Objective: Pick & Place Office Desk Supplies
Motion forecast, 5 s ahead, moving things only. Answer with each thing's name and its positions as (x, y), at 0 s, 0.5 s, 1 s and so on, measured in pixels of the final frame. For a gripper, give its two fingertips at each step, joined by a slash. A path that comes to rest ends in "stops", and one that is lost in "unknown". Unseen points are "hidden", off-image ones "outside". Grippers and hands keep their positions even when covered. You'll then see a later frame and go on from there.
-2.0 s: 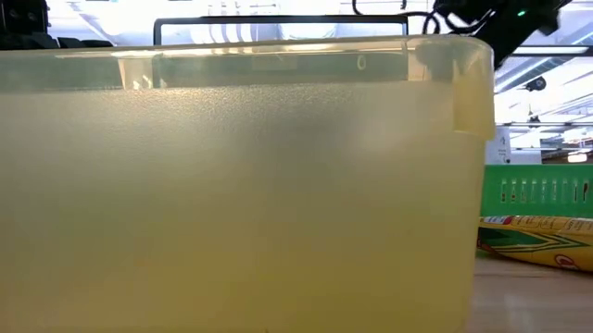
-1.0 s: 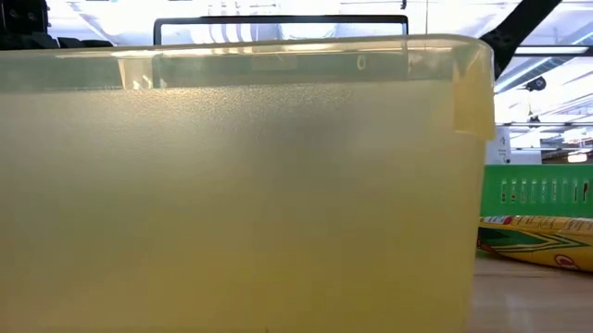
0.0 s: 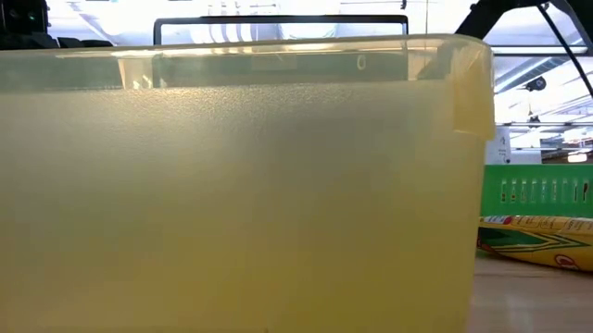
robot's right gripper: (385, 212)/(394, 213) (392, 212)/(398, 212) (390, 212)/(396, 212) (394, 213)/(395, 213) (395, 209)/(395, 209) (413, 175)/(413, 175) (418, 99)/(418, 99) (441, 35)/(441, 35) (460, 39)/(460, 39) (492, 79)/(492, 79) (498, 150)/(498, 150)

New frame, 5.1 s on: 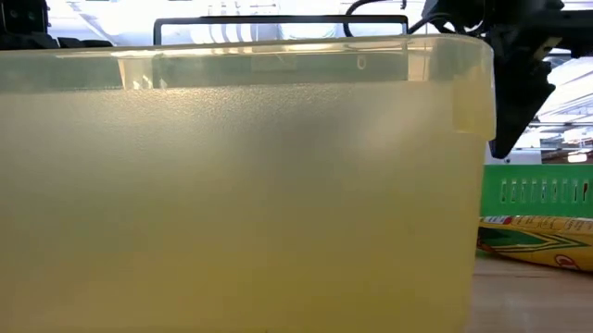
red and black cable: hidden hidden hidden hidden hidden (514, 190) (514, 190) (514, 190) (517, 184) (506, 154) (493, 147)
robot's right gripper: (499, 156)/(499, 156) (478, 130)/(478, 130) (501, 120)/(501, 120) (514, 141)/(510, 146) (540, 172)/(531, 179) (536, 182)/(527, 189) (531, 175)/(523, 182) (528, 179)/(527, 180) (524, 166)/(524, 166) (503, 88)/(503, 88) (486, 71)/(486, 72)

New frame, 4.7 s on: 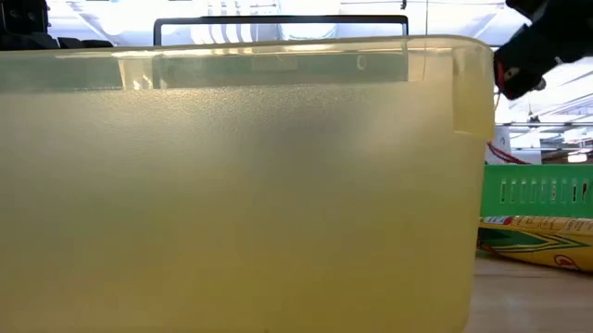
red and black cable: (496, 139) (491, 153) (505, 180) (505, 189) (505, 194) stops
robot's right gripper: (495, 61)/(495, 61) (482, 83)/(482, 83) (493, 144)/(493, 144) (493, 162)/(492, 163) (495, 151)/(482, 163) (466, 131)/(460, 144) (435, 108)/(443, 115) (416, 130)/(427, 136) (414, 175)/(426, 178) (414, 200)/(427, 202) (416, 205)/(428, 208)

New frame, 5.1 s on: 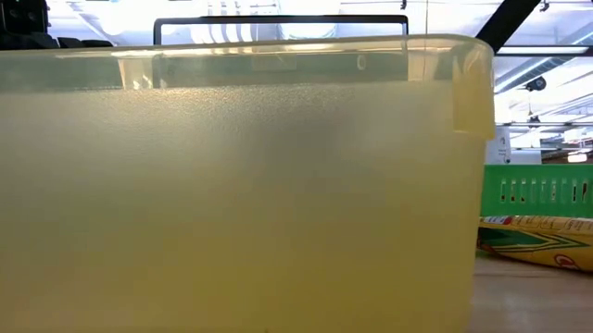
robot's right gripper: (416, 205)/(429, 208) (426, 213)/(439, 217) (419, 196)/(432, 200) (407, 186)/(418, 191) (417, 194)/(429, 198) (419, 202)/(432, 205) (419, 201)/(431, 205) (417, 200)/(429, 205) (408, 187)/(413, 190) (432, 195)/(437, 196) (433, 216)/(437, 217)

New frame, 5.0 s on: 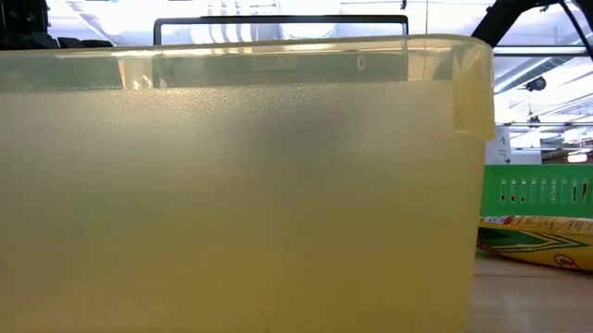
robot's right gripper: (433, 216)/(437, 217) (425, 214)/(428, 214) (427, 216)/(427, 216) (423, 205)/(423, 205) (430, 171)/(430, 171) (440, 118)/(440, 118) (455, 104)/(455, 104) (478, 147)/(478, 147) (489, 179)/(489, 179) (488, 172)/(482, 176) (477, 158)/(466, 166)

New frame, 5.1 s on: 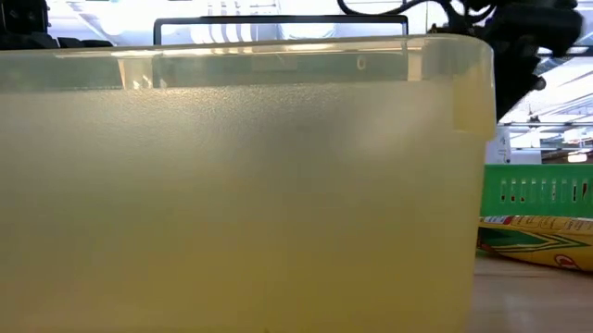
robot's right gripper: (467, 147)/(460, 155) (460, 125)/(462, 132) (461, 149)/(471, 152) (448, 149)/(458, 153) (437, 176)/(448, 178) (440, 199)/(452, 200) (454, 188)/(466, 188) (458, 205)/(469, 204) (455, 204)/(467, 204) (454, 204)/(466, 203) (458, 207)/(470, 206)

